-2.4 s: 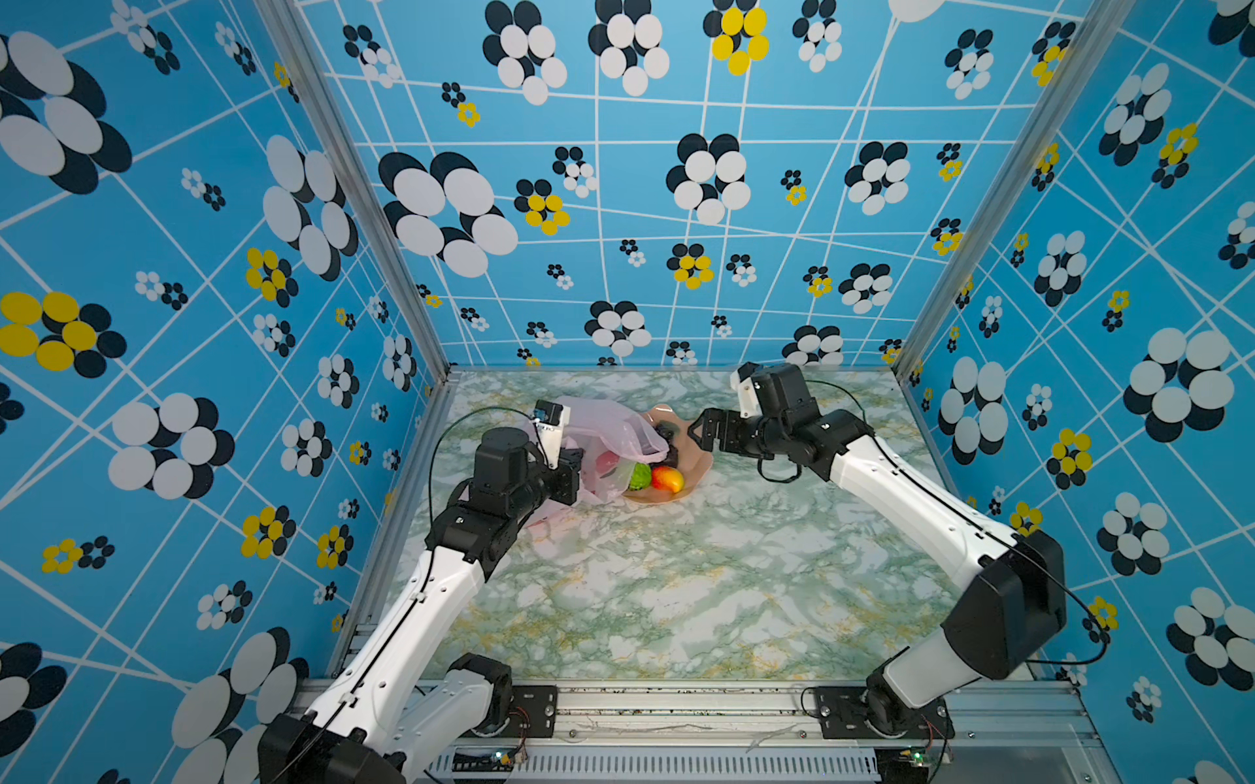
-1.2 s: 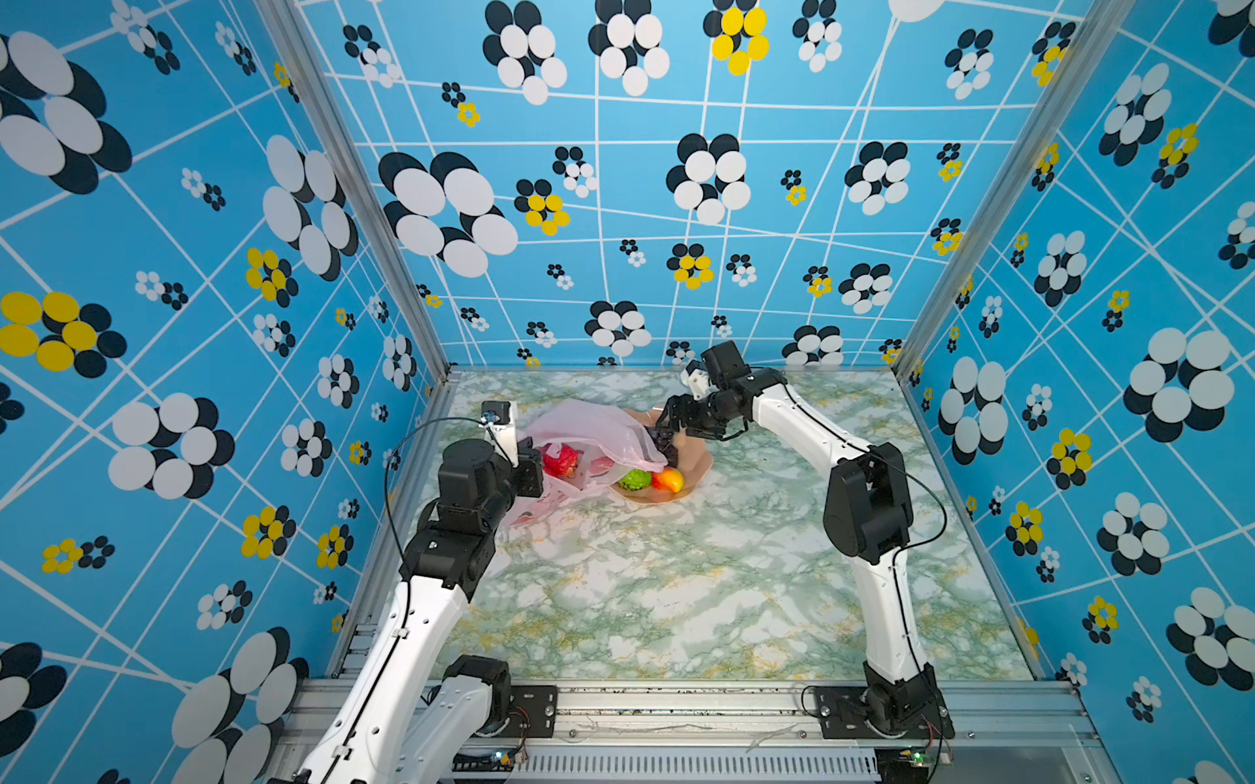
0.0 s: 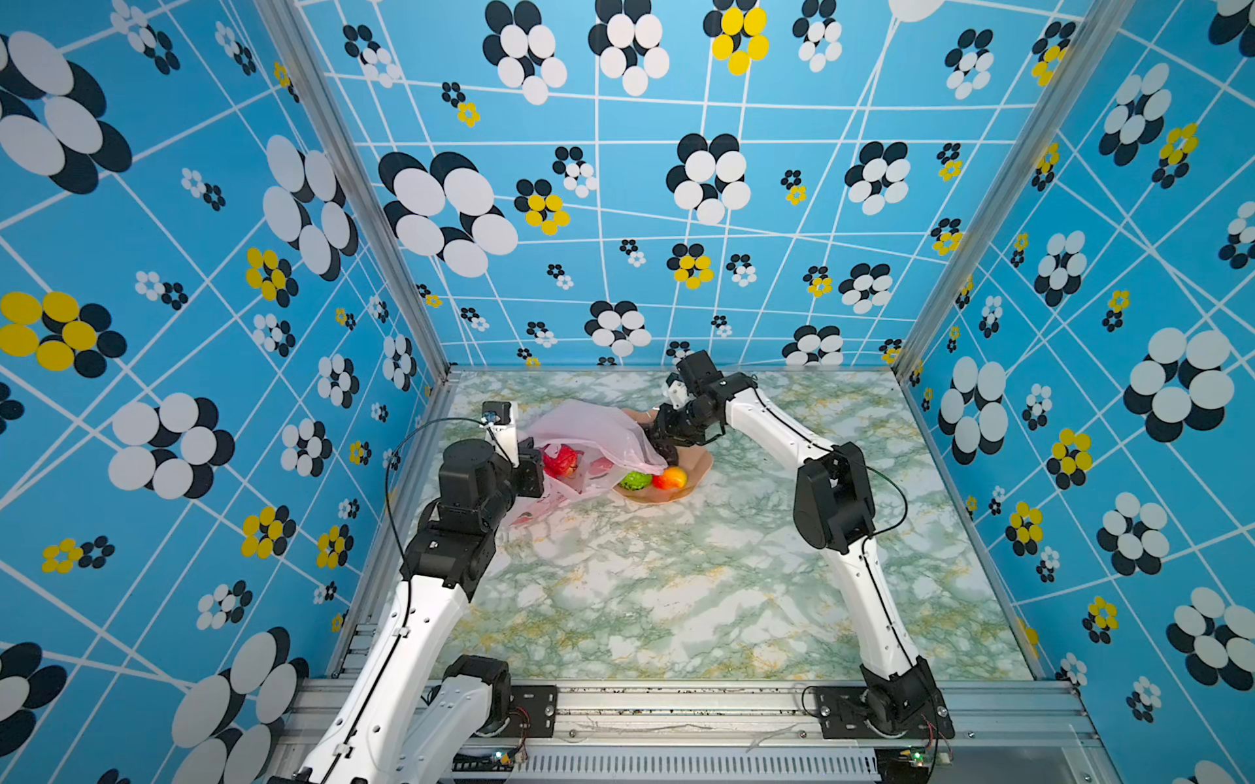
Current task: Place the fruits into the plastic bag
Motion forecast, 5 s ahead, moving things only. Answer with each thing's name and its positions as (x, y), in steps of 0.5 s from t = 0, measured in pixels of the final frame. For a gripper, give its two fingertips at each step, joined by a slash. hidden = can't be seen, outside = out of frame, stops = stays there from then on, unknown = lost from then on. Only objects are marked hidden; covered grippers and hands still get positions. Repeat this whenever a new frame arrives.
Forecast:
dark purple grapes: (661, 435) (662, 429) (661, 417) (663, 374) (639, 353) (610, 380) (592, 412) (580, 449) (578, 462) (573, 474) (569, 476)
robot's left gripper: (531, 439)/(532, 439) (533, 439)/(533, 439) (545, 441)/(546, 442) (552, 443)/(552, 443) stops
robot's right gripper: (649, 439)/(661, 442) (659, 436)/(666, 438) (659, 410)/(667, 412) (663, 365)/(671, 366) (639, 345)/(647, 344) (607, 370)/(615, 368) (588, 404)/(595, 402) (578, 438)/(585, 437) (576, 461)/(582, 459) (567, 471)/(574, 469) (563, 471)/(570, 469)

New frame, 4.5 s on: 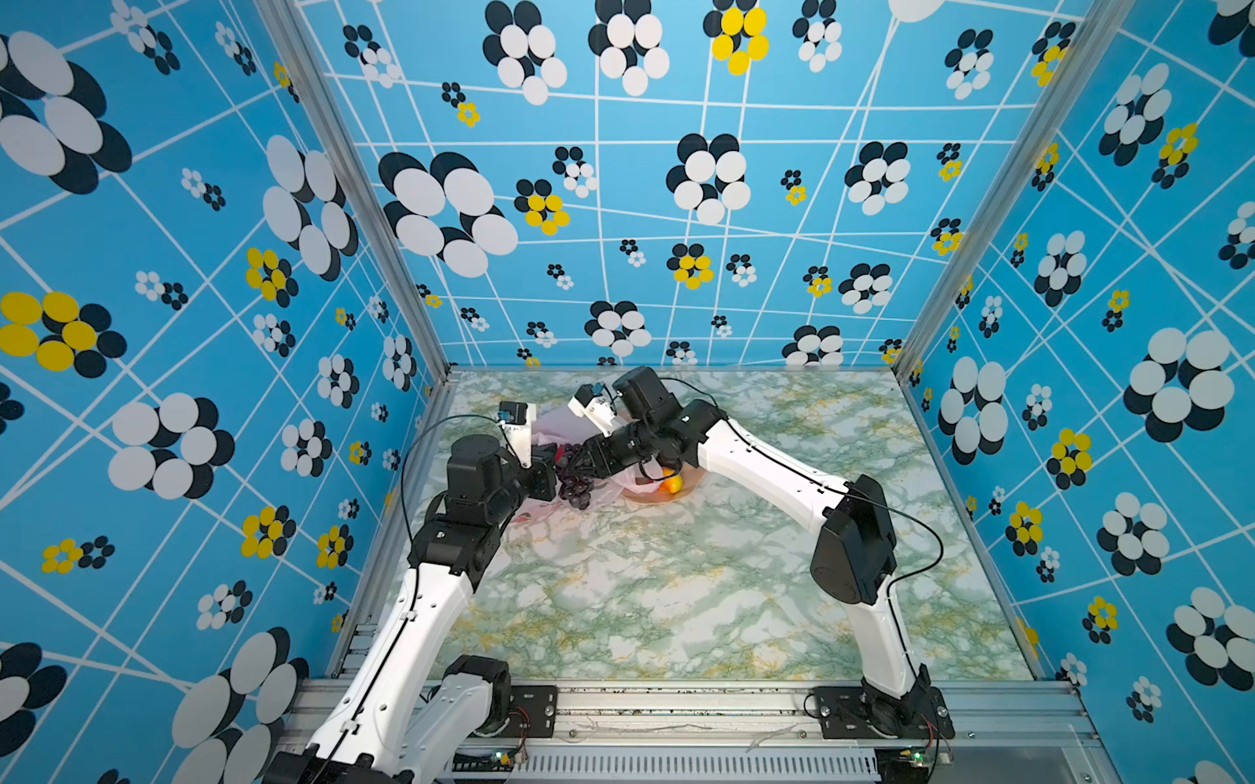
pink plastic bag: (582, 459) (578, 461) (577, 459) (568, 463) (561, 468) (555, 473) (554, 476) (557, 475) stops
dark purple grapes: (573, 474) (569, 476) (559, 445) (549, 461) (547, 465) hidden hidden hidden hidden hidden hidden
robot's left gripper: (556, 444)/(556, 444) (557, 441)/(557, 441) (559, 439)/(560, 439) (558, 438)/(558, 438) (556, 438)/(557, 438) (545, 442)/(545, 442) (551, 436)/(551, 436) (530, 439)/(531, 439) (513, 440)/(513, 440) stops
robot's right gripper: (567, 471)/(574, 469) (563, 471)/(570, 469) (546, 434)/(553, 434) (527, 482)/(540, 483) (533, 483)/(567, 479) (556, 467)/(594, 461) (562, 442)/(603, 444) (571, 418)/(606, 426) (656, 376)/(693, 379) (665, 430)/(707, 429) (651, 448)/(692, 442)

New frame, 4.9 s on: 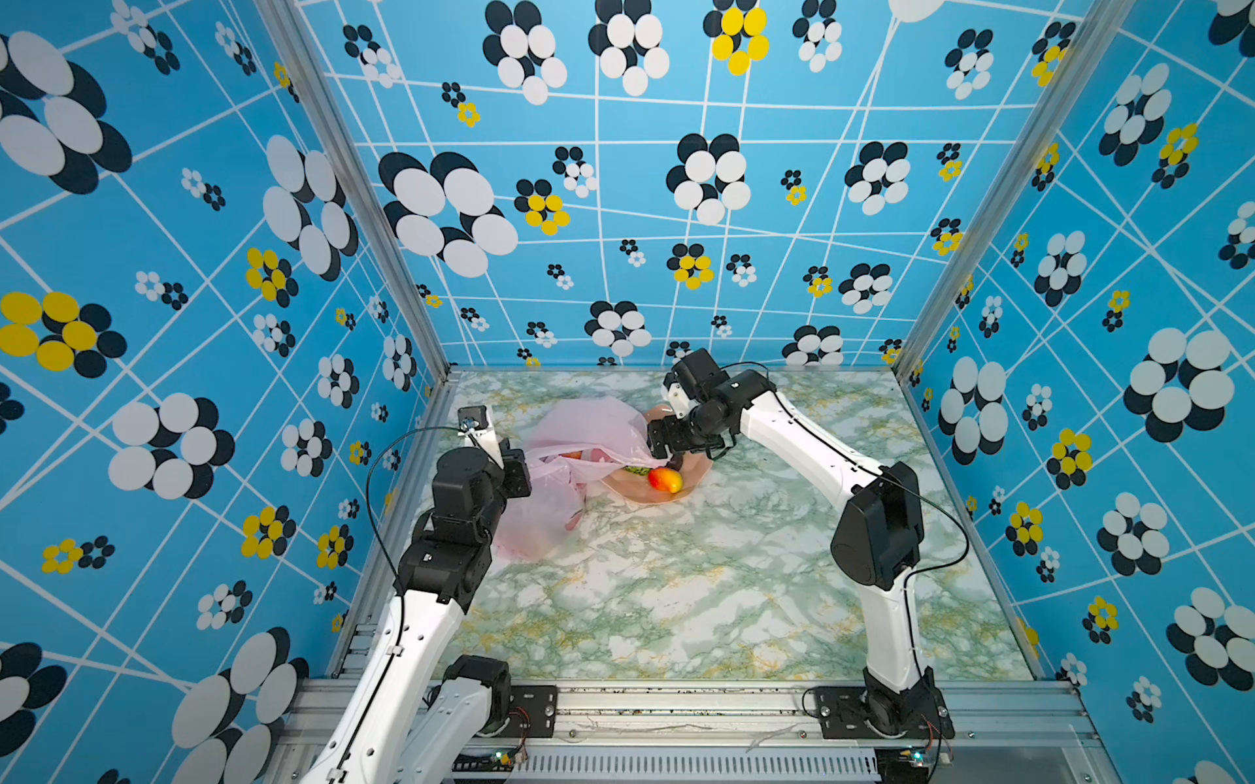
dark avocado: (669, 457) (669, 457) (669, 457) (669, 457) (669, 456) (671, 450) (673, 432) (680, 390) (685, 355) (662, 385) (624, 422)
robot's left gripper: (507, 440)/(507, 440) (506, 441)/(506, 441) (506, 441)/(506, 441) (506, 441)/(506, 441) (506, 441)/(506, 441) (507, 441)/(507, 441) (513, 441)/(514, 441) (542, 442)/(542, 442) (549, 443)/(549, 443) (566, 454)/(567, 454) (564, 465)/(564, 465)
robot's right gripper: (648, 451)/(689, 446) (680, 430)/(717, 430) (659, 451)/(690, 449) (656, 456)/(687, 453) (656, 461)/(687, 457) (658, 460)/(681, 458) (660, 436)/(683, 435) (678, 378)/(703, 379) (672, 354)/(691, 358) (649, 384)/(666, 388) (610, 426)/(628, 426)

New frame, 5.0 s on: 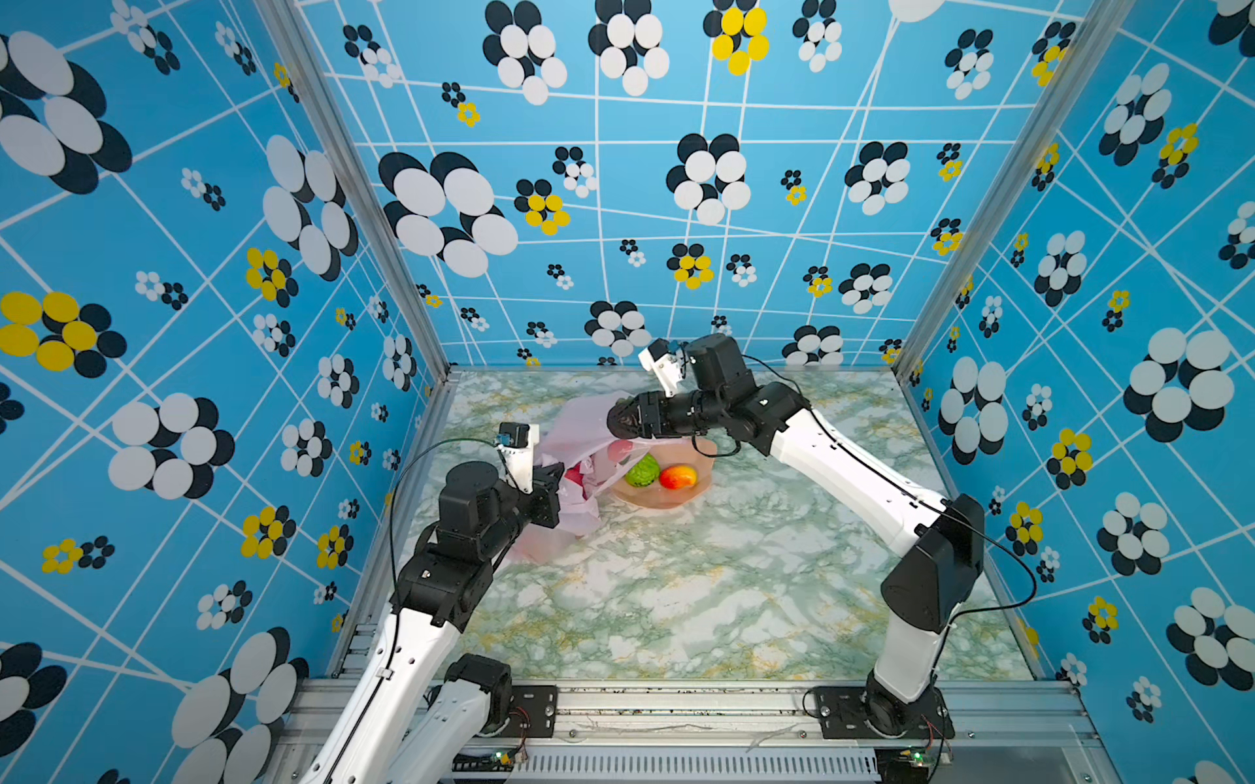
dark avocado: (625, 419) (610, 453) (584, 478) (572, 486) (569, 488) (562, 496) (556, 504) stops
robot's left gripper: (564, 465)/(564, 465) (563, 468)/(563, 468) (561, 469)/(562, 469) (566, 472)/(566, 472) (567, 472)/(567, 472) (566, 472)/(567, 472) (560, 481)/(560, 481) (543, 501)/(543, 501) stops
robot's right gripper: (612, 422)/(630, 423) (596, 456)/(615, 455) (565, 488)/(585, 484) (552, 515)/(573, 512) (540, 520)/(578, 516) (538, 515)/(577, 509) (567, 420)/(607, 411) (556, 410)/(590, 407) (606, 397)/(637, 384) (697, 406)/(744, 403) (699, 452)/(743, 446)

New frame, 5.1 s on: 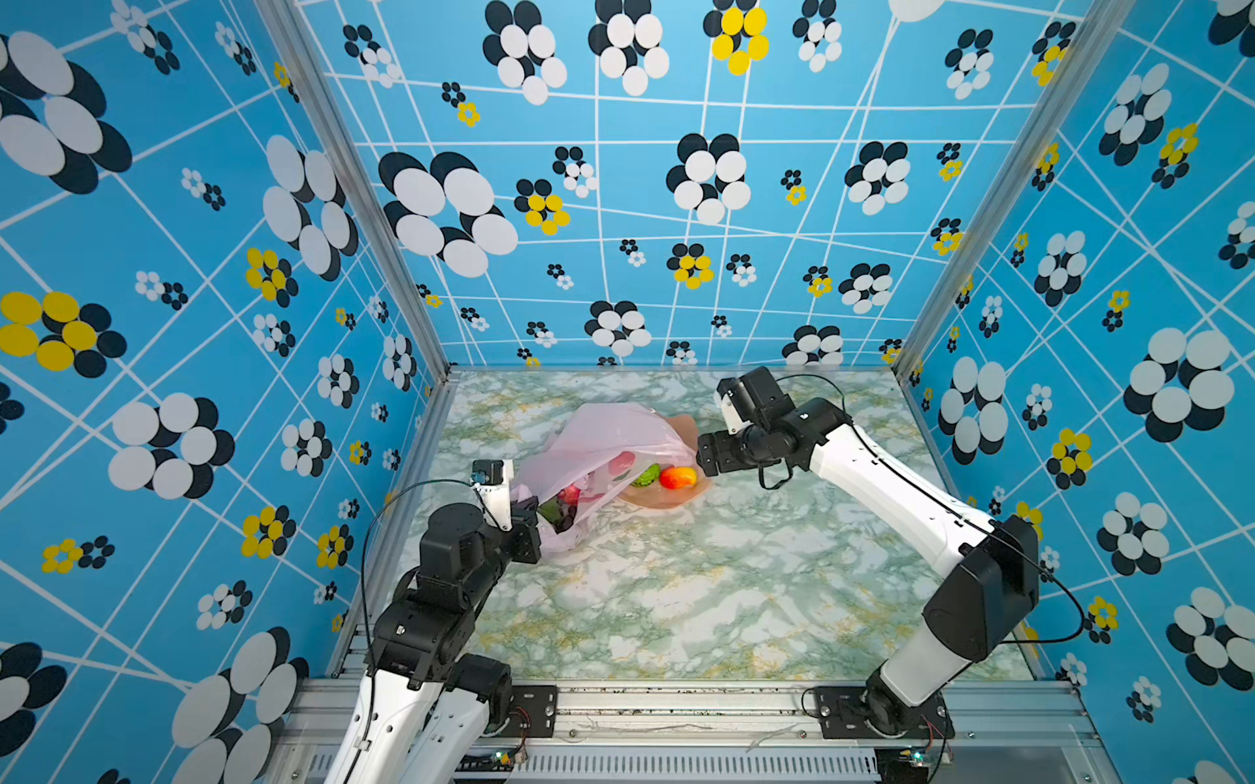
robot's right gripper: (699, 460)/(742, 452) (678, 486)/(716, 471) (665, 486)/(699, 471) (661, 491)/(694, 472) (660, 493)/(691, 473) (661, 488)/(689, 470) (664, 485)/(681, 474) (654, 482)/(676, 468) (650, 478)/(673, 465) (651, 488)/(678, 473) (654, 486)/(674, 476)

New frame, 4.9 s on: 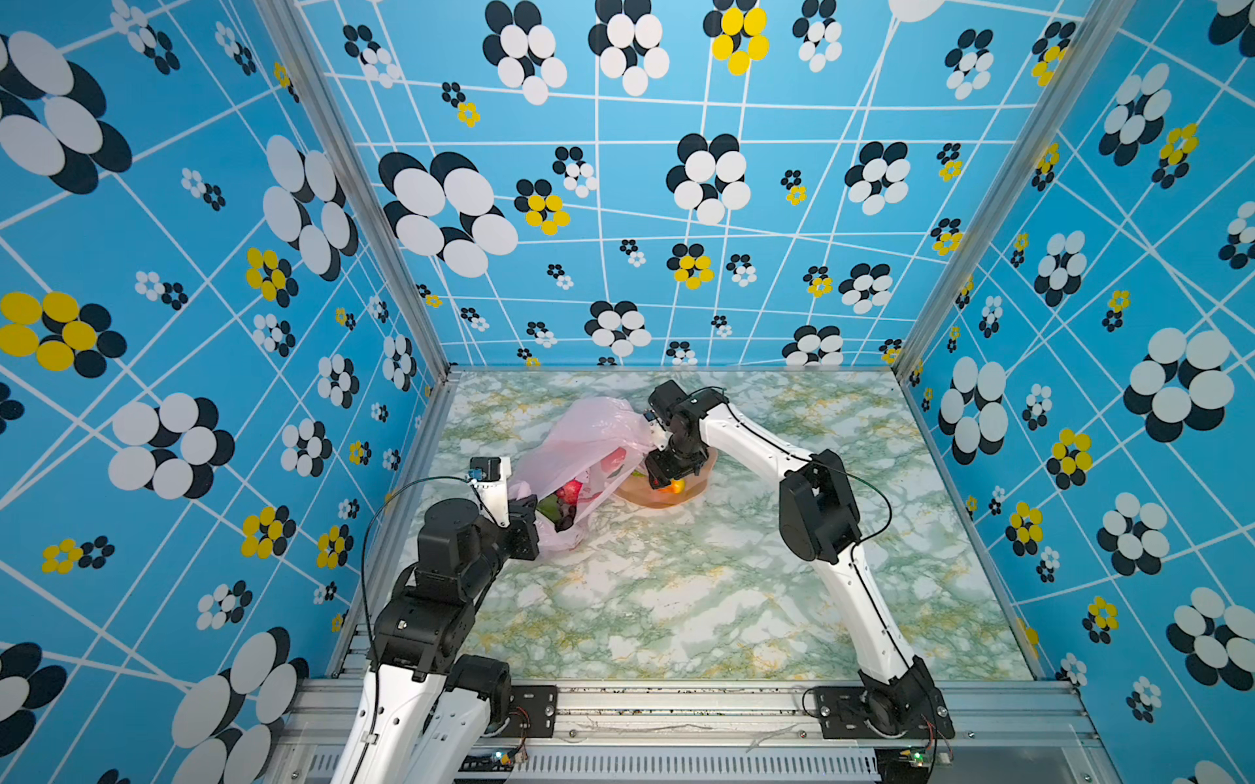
red-yellow mango: (669, 476) (678, 455) (704, 447) (718, 435) (730, 396) (711, 390) (651, 413) (600, 461) (586, 498) (580, 502) (576, 485)
robot's right gripper: (654, 486)/(674, 476) (663, 457)/(684, 450) (688, 445)/(710, 447) (705, 425)/(725, 433) (719, 381)/(735, 393) (704, 376)/(715, 390) (638, 406)/(651, 416) (586, 457)/(604, 461) (571, 497)/(591, 496) (563, 503)/(584, 500) (562, 477)/(584, 477)

